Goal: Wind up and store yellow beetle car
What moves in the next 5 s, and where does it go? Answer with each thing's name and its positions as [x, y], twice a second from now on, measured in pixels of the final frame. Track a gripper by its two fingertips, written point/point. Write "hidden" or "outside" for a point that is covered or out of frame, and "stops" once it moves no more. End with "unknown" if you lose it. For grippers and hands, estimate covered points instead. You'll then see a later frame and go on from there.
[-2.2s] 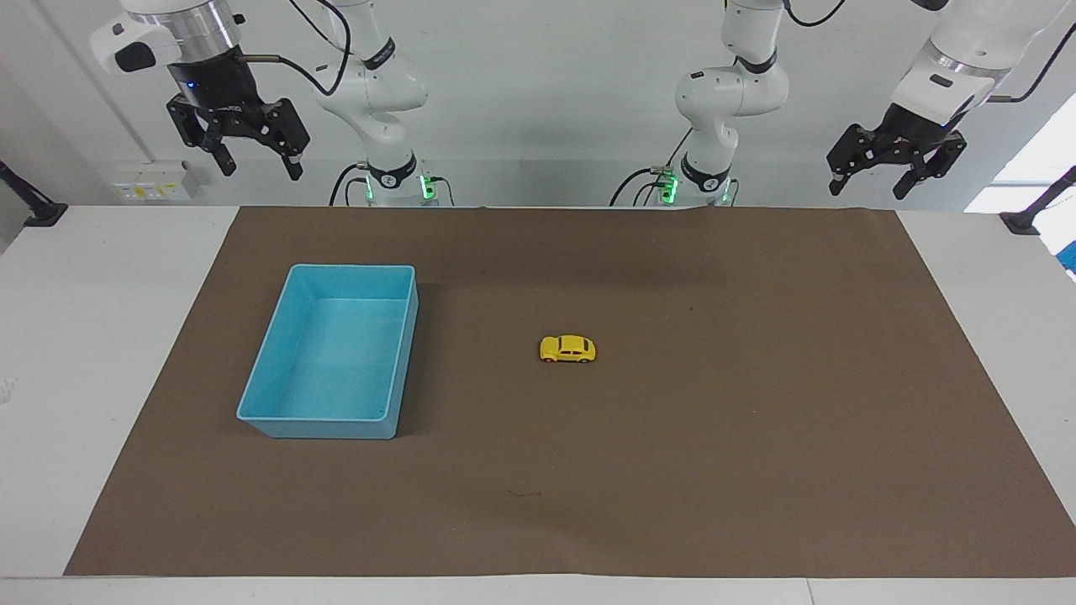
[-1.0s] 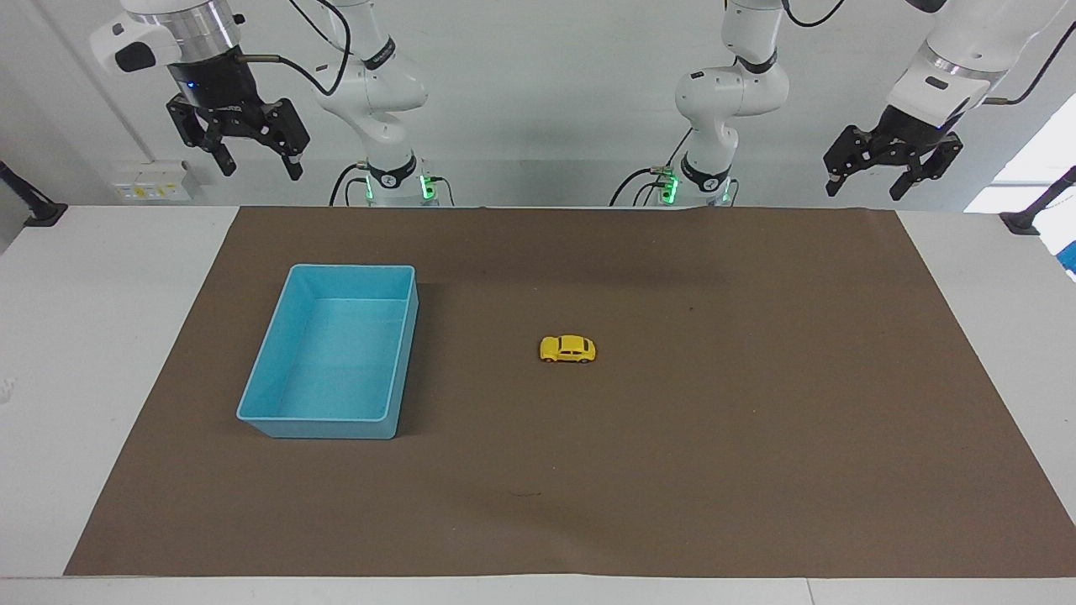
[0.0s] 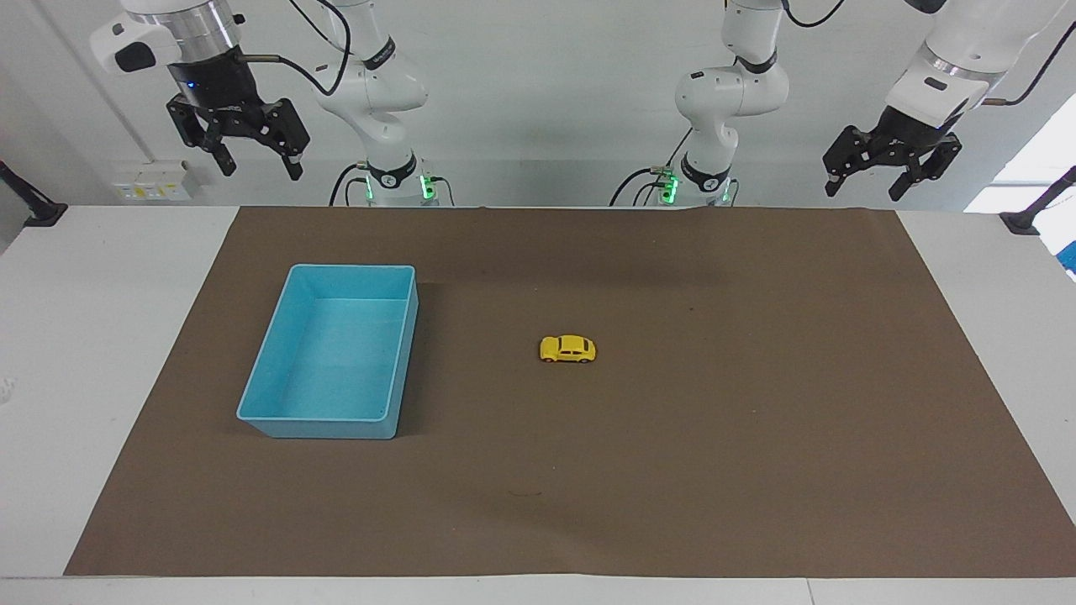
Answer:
robot's left gripper: [834, 192]/[893, 195] [834, 192]/[893, 195] [833, 192]/[892, 196] [807, 206]/[862, 203] [751, 247]/[796, 232] [743, 257]/[771, 230] [741, 281]/[741, 243] [688, 305]/[676, 265] [613, 317]/[602, 279] [583, 333]/[573, 295] [573, 361]/[564, 323]

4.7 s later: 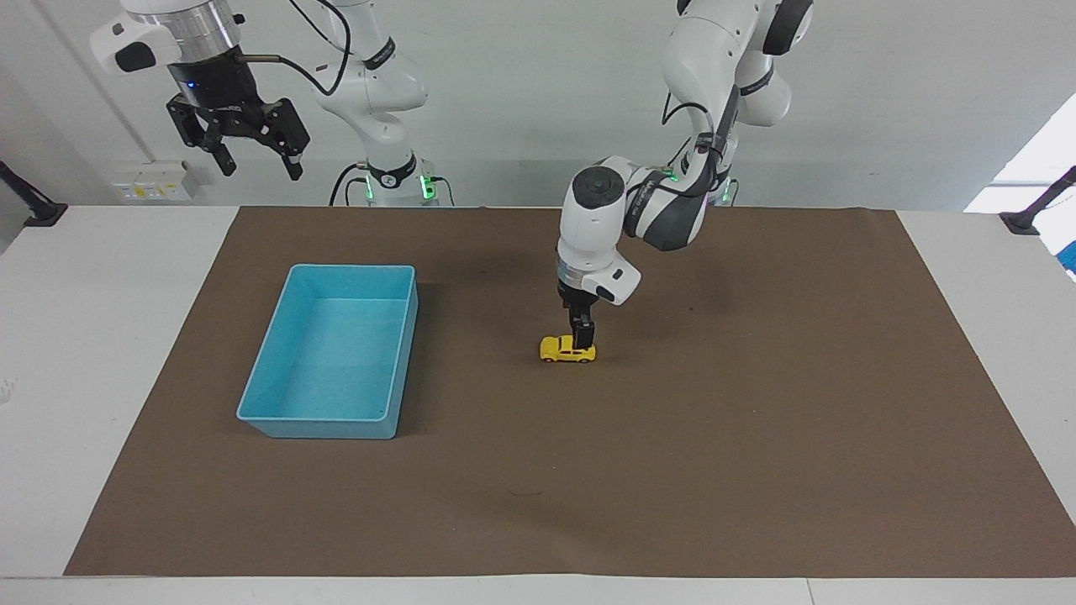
yellow beetle toy car: [568, 348] [568, 348] [568, 348] [568, 348] [567, 350] [569, 350] [581, 350] [602, 351] [629, 353] [633, 353] [553, 355]
robot's left gripper: [577, 348]/[568, 310] [573, 362]/[564, 324] [575, 363]/[565, 325] [574, 361]/[566, 330] [572, 356]/[568, 339] [574, 356]/[569, 339] [586, 357]/[582, 339] [609, 358]/[604, 340] [637, 360]/[632, 342] [647, 360]/[642, 342] [678, 355]/[666, 314]

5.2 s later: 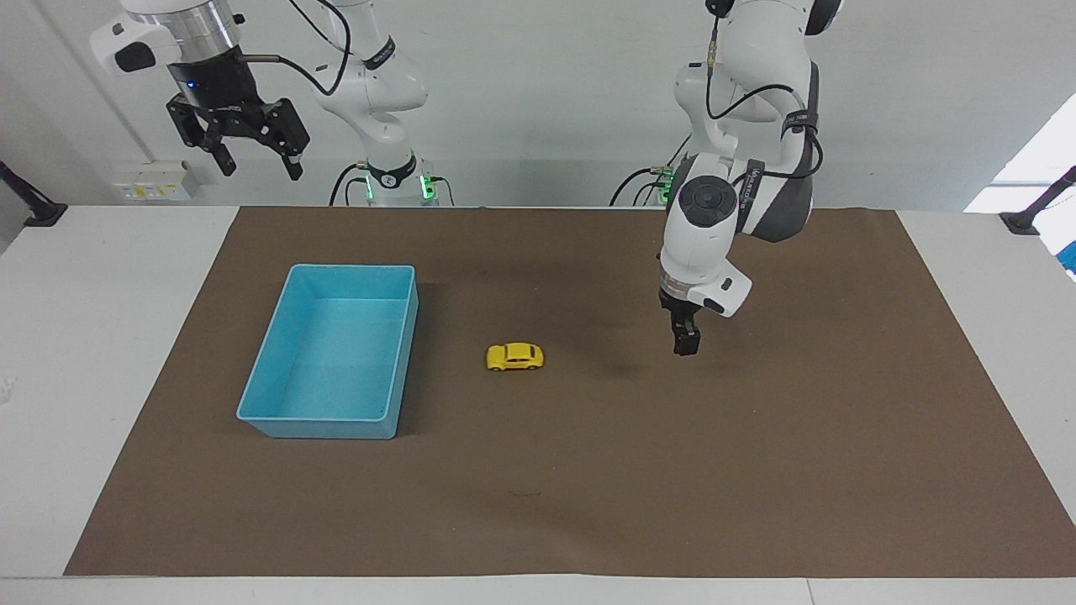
yellow beetle toy car: [514, 356] [442, 363] stops
robot's left gripper: [680, 350]/[668, 309] [679, 351]/[668, 310] [705, 354]/[700, 312] [763, 316]/[769, 276] [783, 302]/[816, 275] [811, 272]/[865, 264] [824, 221]/[884, 218] [820, 205]/[879, 204] [826, 199]/[885, 199] stops
robot's right gripper: [233, 171]/[295, 176] [233, 171]/[295, 176] [233, 171]/[295, 176] [234, 171]/[296, 175] [236, 184]/[306, 167] [286, 245]/[338, 210] [345, 319]/[371, 272] [383, 355]/[401, 308] [401, 372]/[415, 325] [426, 376]/[436, 330] [470, 381]/[472, 338]

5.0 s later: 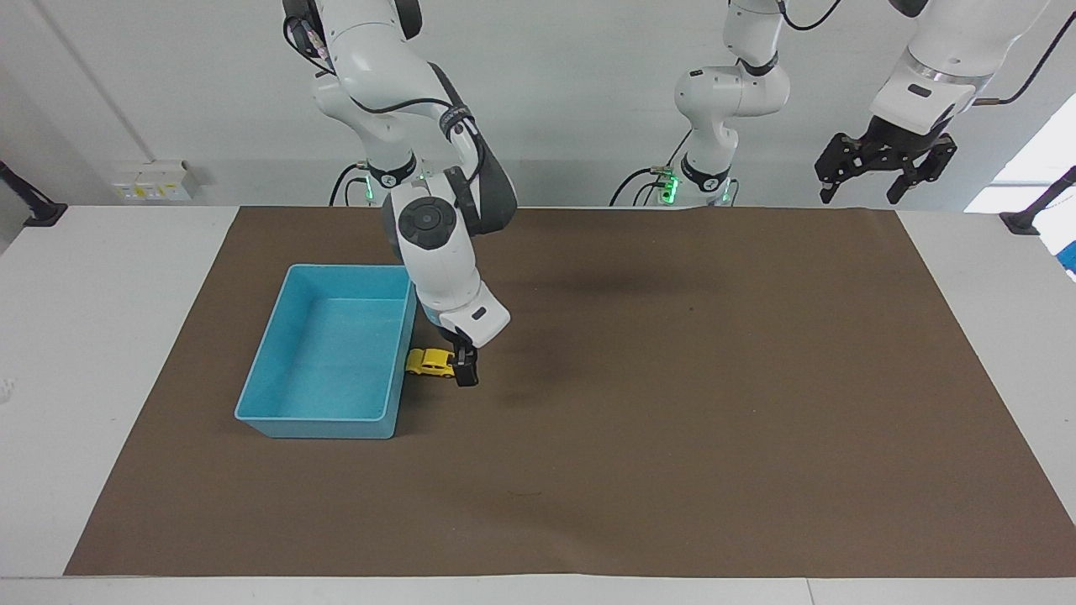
yellow beetle toy car: [434, 363] [434, 363] [434, 363] [434, 361] [438, 360] [442, 357] [422, 326] [374, 312] [341, 309] [332, 322] [338, 337]
robot's right gripper: [471, 381]/[473, 337] [454, 386]/[458, 344] [446, 372]/[449, 331] [441, 372]/[445, 335] [432, 369]/[434, 350] [437, 370]/[439, 350] [415, 337]/[418, 316] [362, 322]/[368, 300] [326, 319]/[332, 299] [329, 332]/[334, 313] [329, 351]/[334, 333]

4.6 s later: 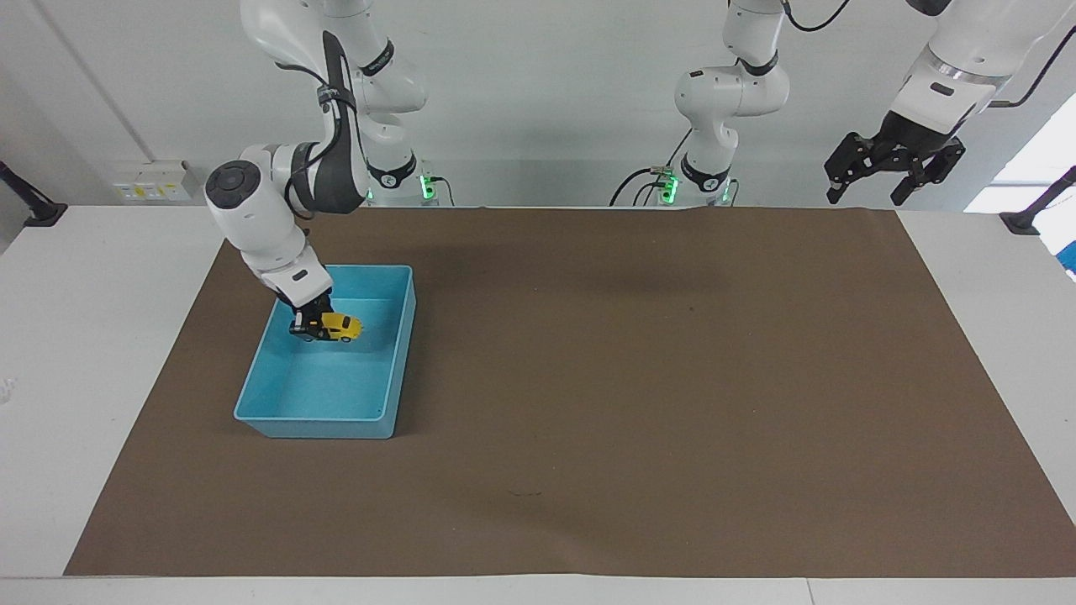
yellow beetle toy car: [331, 326] [339, 340] [346, 351] stops
robot's right gripper: [325, 336]/[330, 317] [332, 356]/[336, 337] [339, 361]/[343, 342] [339, 366]/[344, 338] [334, 369]/[341, 329] [329, 358]/[335, 316] [316, 335]/[324, 291] [311, 296]/[326, 252] [292, 261]/[329, 222] [283, 243]/[338, 218] [279, 208]/[341, 199]

